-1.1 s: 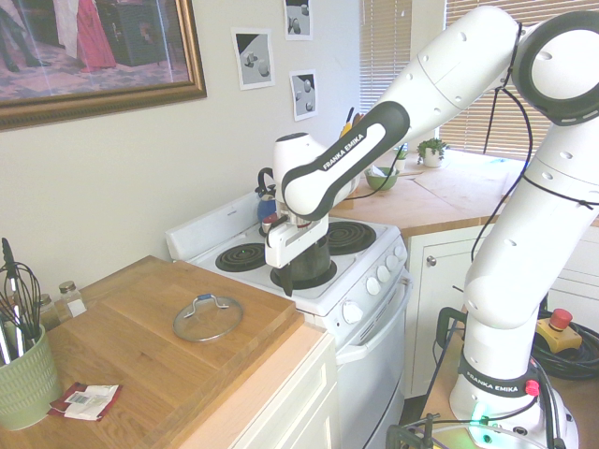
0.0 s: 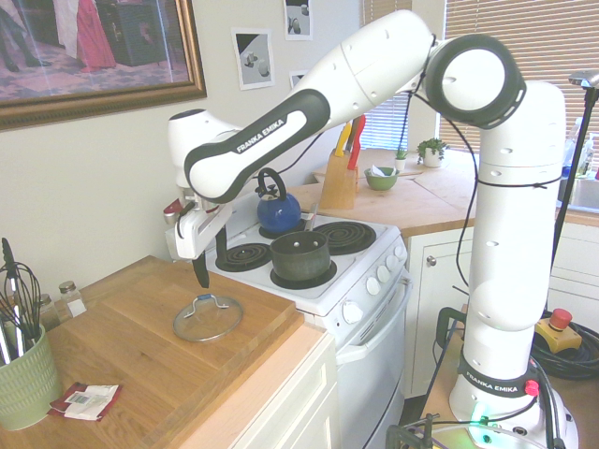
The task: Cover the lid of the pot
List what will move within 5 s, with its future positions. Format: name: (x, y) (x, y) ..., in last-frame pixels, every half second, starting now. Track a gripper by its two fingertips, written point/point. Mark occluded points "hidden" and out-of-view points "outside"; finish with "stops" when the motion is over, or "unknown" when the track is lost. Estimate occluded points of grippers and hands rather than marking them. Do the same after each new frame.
glass pot lid: (208, 318) (208, 318) (208, 318) (208, 318) (208, 318) (209, 316) (230, 284) (251, 252) (270, 225) (281, 230) (293, 235)
robot gripper: (205, 287)/(223, 263) (206, 309)/(217, 283) (200, 317)/(211, 291) (202, 316)/(210, 295) (203, 315)/(208, 300) (205, 310)/(208, 303) (225, 277)/(229, 271) (245, 244)/(250, 240) (264, 216)/(270, 213) (275, 221)/(281, 218) (286, 226)/(293, 223)

